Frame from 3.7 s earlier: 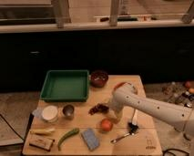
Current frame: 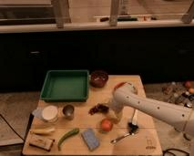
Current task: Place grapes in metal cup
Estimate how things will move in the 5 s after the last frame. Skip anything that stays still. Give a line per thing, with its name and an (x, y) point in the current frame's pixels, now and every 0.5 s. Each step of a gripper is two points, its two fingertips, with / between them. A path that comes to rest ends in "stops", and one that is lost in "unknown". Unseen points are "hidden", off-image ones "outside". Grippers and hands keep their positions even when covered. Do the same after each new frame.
robot's right gripper: (117, 119)/(103, 106) (117, 119)/(103, 106) (116, 117)/(105, 107) (117, 119)/(103, 105) (114, 116)/(100, 103) (112, 116)/(99, 102) (108, 114)/(101, 105) (106, 110)/(105, 108) (107, 108)/(106, 107) (106, 106)/(106, 105) (106, 104)/(105, 103)

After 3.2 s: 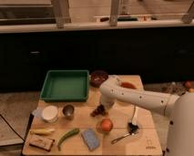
dark red grape bunch: (100, 110) (99, 110) (98, 109) (98, 108) (97, 107) (97, 106) (96, 105) (95, 104) (95, 103) (94, 103) (92, 104)
robot's right gripper: (106, 112)/(102, 108) (106, 109)/(106, 108) (107, 107)/(106, 106) (107, 105)/(106, 104) (105, 102)/(104, 101) (103, 101)/(102, 100) (102, 100)/(101, 99) (101, 99)/(100, 99) (99, 99)/(98, 98) (97, 99)/(96, 99) (95, 99)/(94, 99)

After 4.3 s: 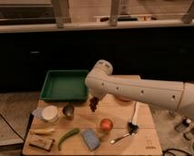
dark red grape bunch: (94, 103) (93, 104) (91, 104) (90, 105) (89, 106) (87, 107) (86, 107) (84, 108) (83, 109) (81, 109) (80, 110)
robot's right gripper: (98, 99)/(96, 98) (96, 99)/(94, 99) (93, 99)/(92, 99) (90, 100)/(88, 100) (88, 101)/(87, 100) (86, 102)/(85, 101) (84, 103)/(83, 103) (82, 104)/(81, 104) (81, 105)/(80, 105) (81, 106)/(79, 106) (80, 106)/(79, 106)

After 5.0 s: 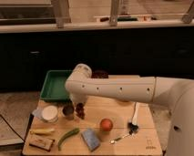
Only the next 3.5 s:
robot's right gripper: (80, 106)/(79, 106) (79, 106)/(78, 106) (79, 106)/(77, 107) (78, 106)/(77, 107) (78, 107)/(77, 107) (78, 107)/(76, 107) (76, 107)/(75, 108) (72, 108)/(71, 109)

